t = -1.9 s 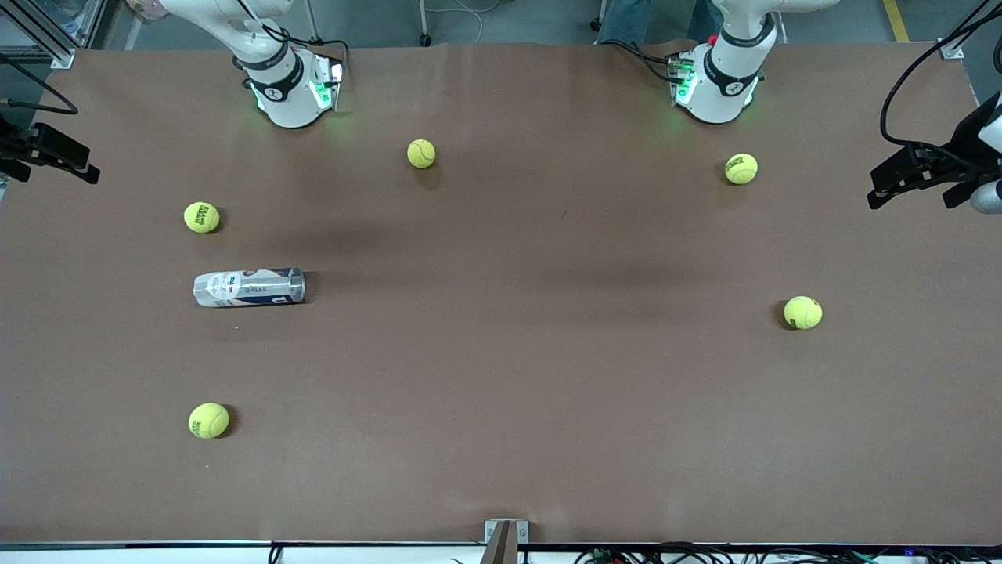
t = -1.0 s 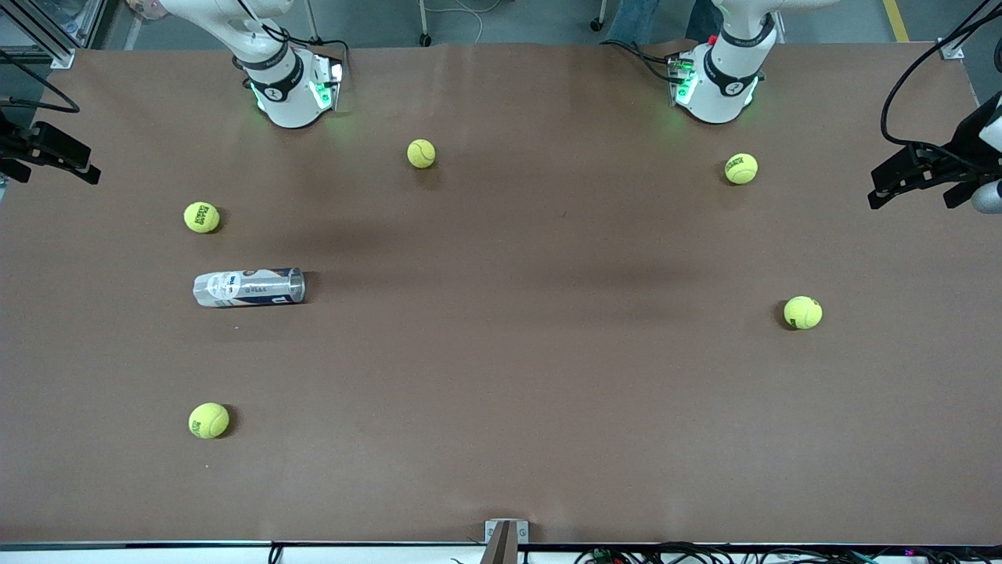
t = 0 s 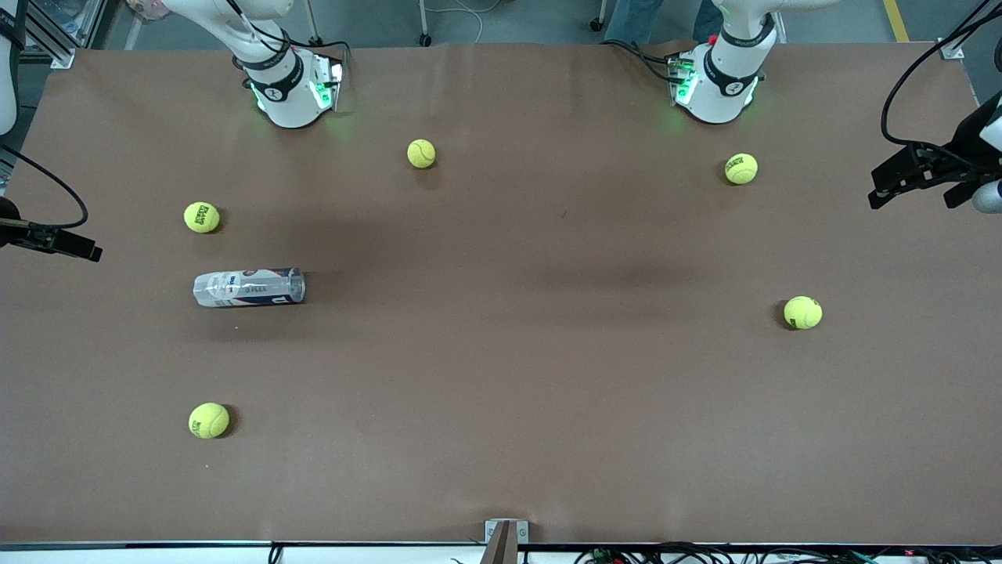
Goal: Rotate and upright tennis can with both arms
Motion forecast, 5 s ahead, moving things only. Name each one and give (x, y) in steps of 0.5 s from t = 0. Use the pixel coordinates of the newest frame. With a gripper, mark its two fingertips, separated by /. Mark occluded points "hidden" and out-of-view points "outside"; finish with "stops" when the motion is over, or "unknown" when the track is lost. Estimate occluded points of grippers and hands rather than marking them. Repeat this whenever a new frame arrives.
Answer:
white and blue tennis can: (249, 287) (249, 287) (249, 287) (249, 287) (249, 287) (249, 287) (253, 285) (267, 281) (316, 279) (412, 274) (468, 275)
robot's right gripper: (39, 243)/(96, 255) (74, 226)/(99, 273) (148, 242)/(153, 291) (194, 257)/(193, 301) (227, 264)/(224, 305) (236, 269)/(233, 308) (244, 269)/(241, 306) (251, 269)/(251, 296) (306, 266)/(306, 296) (406, 256)/(408, 285) (490, 269)/(494, 296)

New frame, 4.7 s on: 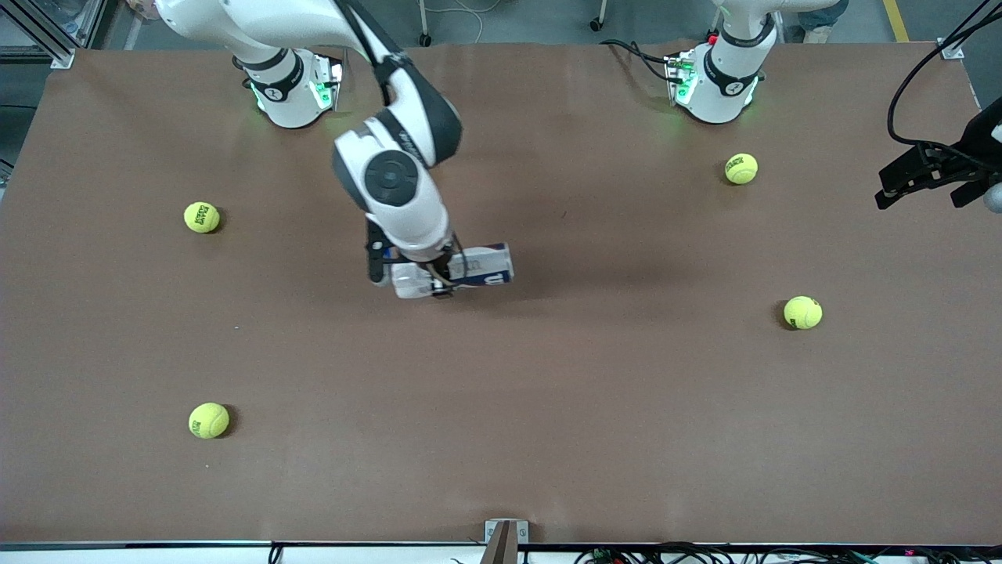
white and blue tennis can: (453, 273) (479, 277) (506, 282) (533, 286) (534, 288) (534, 289) (534, 290) (534, 290) (534, 290) (536, 294) (540, 302)
robot's left gripper: (882, 203)/(952, 201) (882, 203)/(952, 201) (881, 203)/(951, 201) (881, 203)/(951, 201) (874, 208)/(943, 206) (803, 217)/(865, 219) (690, 254)/(736, 256) (621, 277)/(650, 269) (577, 289)/(598, 283) (563, 289)/(578, 284) (565, 293)/(568, 292)
robot's right gripper: (445, 260)/(448, 288) (508, 269)/(512, 296) (519, 275)/(524, 300) (522, 274)/(530, 304) (526, 268)/(535, 304) (521, 258)/(533, 298) (399, 293)/(432, 329) (243, 323)/(290, 340) (126, 317)/(178, 321) (80, 313)/(136, 317) (69, 316)/(127, 320)

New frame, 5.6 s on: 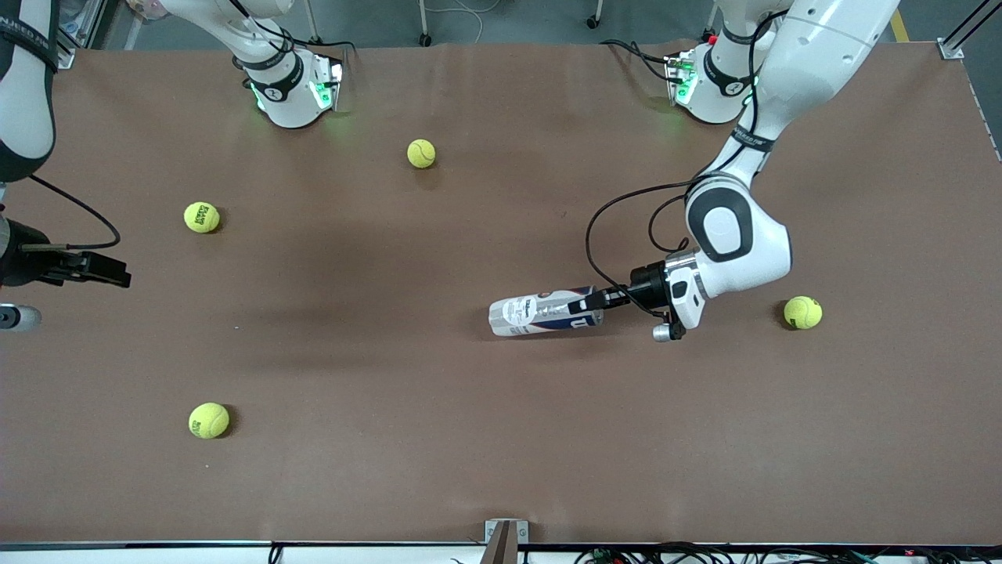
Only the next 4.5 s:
white and blue tennis can: (545, 312) (558, 299) (543, 264) (529, 235) (531, 235) stops
robot's left gripper: (570, 311)/(571, 310) (573, 302)/(575, 301) (551, 259)/(554, 258) (506, 232)/(509, 231) (503, 244)/(512, 241) (482, 247)/(522, 235) (484, 241)/(532, 226) (589, 284)/(643, 265) (732, 275)/(795, 264) (856, 249)/(928, 251)
robot's right gripper: (64, 279)/(125, 281) (61, 241)/(122, 243) (41, 198)/(106, 200) (37, 192)/(102, 194) (42, 193)/(107, 193) (51, 191)/(113, 189) (46, 189)/(110, 186) stops

